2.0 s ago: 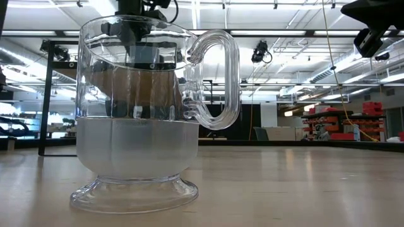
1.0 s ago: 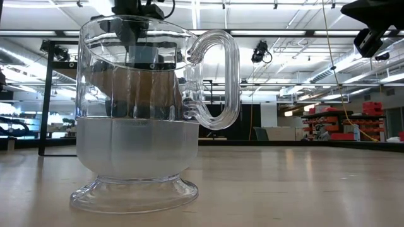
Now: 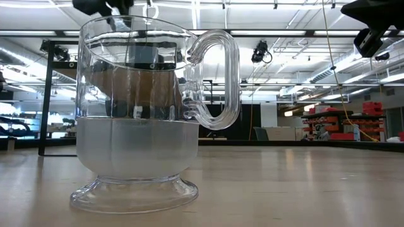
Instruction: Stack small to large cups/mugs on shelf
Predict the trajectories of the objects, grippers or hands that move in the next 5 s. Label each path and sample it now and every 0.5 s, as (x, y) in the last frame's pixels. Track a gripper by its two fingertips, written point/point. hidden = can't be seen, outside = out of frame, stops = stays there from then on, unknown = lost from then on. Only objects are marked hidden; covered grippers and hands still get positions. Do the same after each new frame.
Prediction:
clear glass footed mug: (144, 113) (144, 113) (144, 113) (144, 113) (144, 113) (144, 113) (144, 113) (144, 113) (146, 112) (158, 103) (121, 52)
left gripper: (114, 31)/(125, 23) outside outside outside outside outside (101, 60)/(121, 52) (102, 81)/(121, 75) (107, 80)/(122, 77) (112, 79)/(120, 80) (99, 71)/(107, 71)

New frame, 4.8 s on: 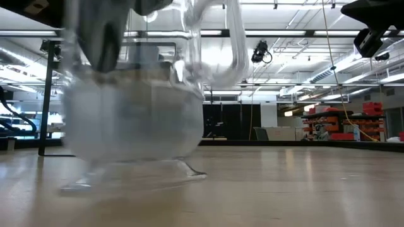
clear glass footed mug: (140, 85) (92, 2) hidden hidden hidden (140, 15) (139, 23) (131, 35) (128, 41) (128, 41) (129, 46)
left gripper: (99, 71)/(107, 71) outside outside outside outside (119, 8)/(122, 8) (119, 19)/(122, 18) (111, 28)/(116, 27) (109, 33)/(113, 32) (109, 33)/(113, 32) (110, 37)/(114, 37)

